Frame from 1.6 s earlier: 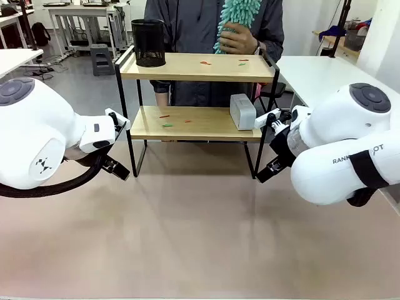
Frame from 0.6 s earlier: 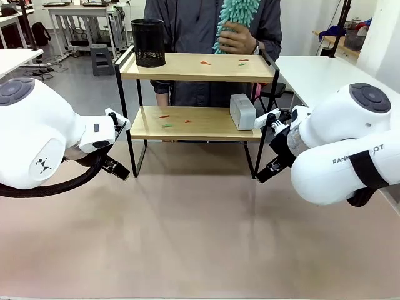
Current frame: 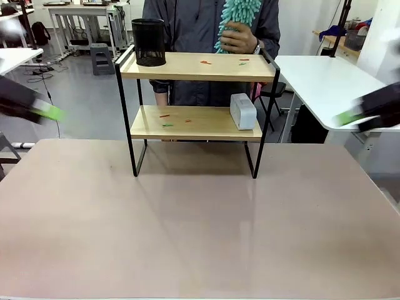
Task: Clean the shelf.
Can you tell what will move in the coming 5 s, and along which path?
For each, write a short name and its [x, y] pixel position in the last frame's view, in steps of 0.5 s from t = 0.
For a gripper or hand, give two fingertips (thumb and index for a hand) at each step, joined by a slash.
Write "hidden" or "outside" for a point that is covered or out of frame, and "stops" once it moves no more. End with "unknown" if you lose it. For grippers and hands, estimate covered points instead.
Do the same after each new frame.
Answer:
turquoise microfiber duster: [241, 12] [275, 32] [310, 53] [324, 80] [322, 81] [319, 80] [317, 82] [317, 82] [317, 81] [334, 95] [362, 118]
human hand on the right: [236, 21]/[226, 24] [261, 35]/[259, 45] [286, 49]/[293, 66] [307, 64]/[304, 92] [306, 65]/[301, 93] [304, 64]/[300, 92] [302, 65]/[298, 93] [302, 65]/[297, 93] [303, 66]/[297, 93] [290, 81]/[286, 104] [267, 106]/[268, 121]
robot's left gripper: [80, 129]/[64, 128] outside outside outside stops
robot's right gripper: [338, 135]/[318, 128] outside outside outside outside [359, 100]/[357, 64] [346, 94]/[346, 58] [339, 93]/[339, 67] [333, 86]/[333, 78] [341, 85]/[341, 80] outside

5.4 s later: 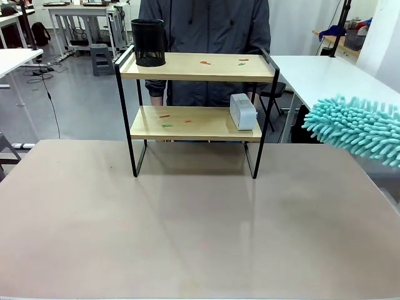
turquoise microfiber duster: [384, 136] [386, 133] [386, 133] [386, 134] [363, 132] [324, 127] [286, 122] [251, 116] [219, 112] [195, 116] [204, 132]
white digital clock: [242, 112] [242, 112] [242, 112] [233, 60] [230, 31] [231, 18] [233, 5] [241, 2] [250, 2] stops
small red clip: [164, 116] [164, 116] [164, 116] [164, 116] [164, 116] [164, 116] [164, 116] [164, 116] [164, 116] hidden [141, 126]
human hand on the left: [168, 136]/[164, 143] [166, 135]/[162, 142] [165, 134]/[161, 142] [168, 135]/[163, 142] [169, 136]/[165, 142] [170, 136]/[166, 142] [171, 136]/[167, 142] [178, 135]/[174, 142] [186, 135]/[182, 142] [189, 135]/[185, 142] [189, 135]/[186, 142]
human hand on the right: [249, 126]/[253, 135] outside [221, 93]/[244, 97] [227, 53]/[229, 62] [232, 30]/[223, 37] [237, 16]/[222, 20] [242, 3]/[221, 3] [251, 1]/[230, 0] [259, 1]/[239, 0] stops
robot's right gripper: outside outside outside outside outside [327, 148]/[324, 148] [318, 140]/[315, 140] [269, 125]/[265, 125] [237, 122]/[233, 122] [216, 127]/[213, 127] [229, 145]/[226, 145]

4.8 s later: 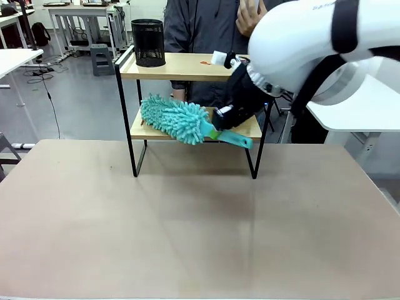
turquoise microfiber duster: [191, 124] [225, 144] [238, 137] [242, 137] [231, 129] [218, 132] [209, 146] [230, 158] [314, 145] [385, 122] [391, 117]
white digital clock: [252, 2] [250, 2] [247, 2] [247, 2] [247, 2] [247, 2] [247, 2] [248, 2] [248, 3] [232, 58] [231, 100]
small red clip: [143, 122] [138, 132] [138, 132] [138, 132] [138, 132] [140, 147] [144, 173] [147, 184] stops
human hand on the right: [261, 1]/[242, 0] [259, 1]/[239, 0] [256, 1]/[237, 0] [255, 1]/[236, 0] [256, 1]/[236, 0] [256, 1]/[236, 0] [256, 1]/[237, 0] [257, 1]/[237, 0] [256, 1]/[237, 1] [235, 49]/[223, 54] [227, 87]/[232, 99]
robot's right gripper: [213, 135]/[209, 135] [262, 153]/[261, 154] [293, 160]/[293, 161] [289, 157]/[289, 157] [271, 151]/[270, 151] [236, 134]/[234, 134] [225, 141]/[223, 141] [277, 168]/[277, 169] [350, 174]/[352, 174] outside outside

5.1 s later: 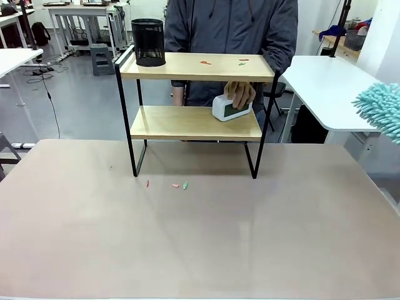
turquoise microfiber duster: [391, 116] [391, 116] [391, 116] [391, 60] [376, 13] [327, 23] [315, 31] [287, 42] [261, 51] [240, 64] [248, 87]
black mesh pen holder: [149, 43] [149, 43] [149, 43] [176, 21] [198, 3] [200, 9] [201, 9] [211, 8] [221, 5] [229, 3] [234, 6]
small orange clip: [205, 62] [205, 62] [205, 62] [205, 62] [205, 62] [205, 62] [205, 62] [205, 62] [205, 62] [183, 94] [174, 195]
small red clip: [244, 60] [244, 60] [244, 60] [244, 60] [244, 60] [244, 60] [244, 60] hidden hidden hidden [170, 214]
small green clip: [242, 64] [242, 64] [242, 64] [242, 64] [242, 64] [242, 64] [242, 64] hidden hidden hidden [170, 193]
human hand on the left: [189, 134]/[184, 142] [117, 80]/[109, 89] [171, 40]/[117, 13] [188, 18]/[162, 6] [203, 2]/[198, 0] [203, 3]/[197, 1] [204, 3]/[199, 1] [213, 2]/[209, 0] [222, 1]/[222, 1] [231, 1]/[235, 0] [234, 1]/[235, 0]
human hand on the right: [227, 93]/[235, 106] [251, 113]/[257, 122] [256, 127]/[259, 137] [252, 127]/[255, 137] [249, 127]/[252, 137] [249, 127]/[251, 137] [250, 127]/[252, 137] [251, 127]/[253, 137] [253, 127]/[255, 137] [255, 127]/[258, 137] outside
robot's right gripper: outside outside outside outside outside [359, 36]/[356, 35] [339, 45]/[335, 44] [305, 47]/[301, 48] [286, 64]/[282, 65] [270, 72]/[267, 72] [325, 93]/[329, 92]

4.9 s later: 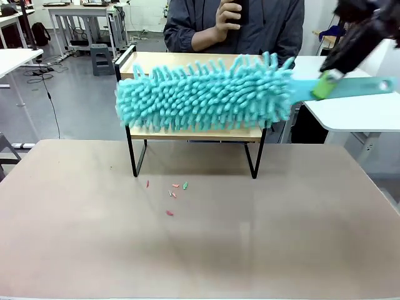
turquoise microfiber duster: [241, 94] [278, 59] [375, 72] [374, 98] [373, 125] [371, 125] [366, 129] [355, 136] [344, 144] [315, 167] [285, 167]
black mesh pen holder: [235, 6] [232, 7] [228, 6] [193, 22] [159, 39] [156, 41] stops
human hand on the left: [235, 1]/[236, 0] [232, 2]/[231, 2] [228, 1]/[227, 0] [203, 18]/[183, 11] [177, 34]/[139, 22] [191, 40]/[170, 26] [200, 53]/[193, 42] [195, 84]/[189, 81] [189, 115]/[185, 119] [186, 134]/[182, 142] outside
robot's left gripper: outside outside outside outside outside outside outside [44, 114]/[68, 121] [122, 140]/[138, 147] [134, 137]/[148, 143] [189, 130]/[199, 136]
robot's right gripper: [310, 97]/[312, 96] [351, 76]/[355, 73] outside [385, 160]/[384, 157] outside outside outside outside outside outside [349, 163]/[354, 163]

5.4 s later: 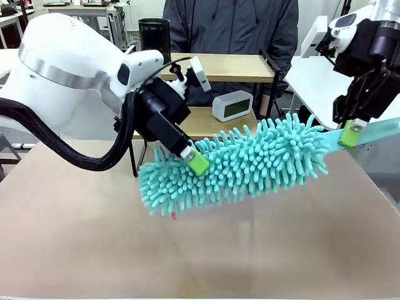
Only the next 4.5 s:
turquoise microfiber duster: [266, 157] [266, 156] [265, 155] [257, 153] [226, 133] [160, 110] [69, 117] [34, 122] [37, 127] [39, 129]
human hand on the left: outside outside outside outside [186, 134]/[181, 141] outside [181, 129]/[176, 137] [152, 119]/[146, 124] [103, 103]/[97, 102] [74, 93]/[67, 89]
robot's left gripper: [207, 172]/[218, 175] [207, 188]/[216, 187] [213, 188]/[215, 188] [210, 190]/[212, 190] [182, 179]/[185, 179] [122, 114]/[126, 115] outside/[4, 89] [56, 147]/[58, 152] [40, 133]/[42, 138] [35, 128]/[44, 146]
robot's right gripper: [339, 147]/[343, 146] [337, 145]/[341, 144] [337, 145]/[341, 144] [334, 138]/[346, 134] [379, 155]/outside [338, 207]/[345, 185] [352, 194]/[362, 173] stops

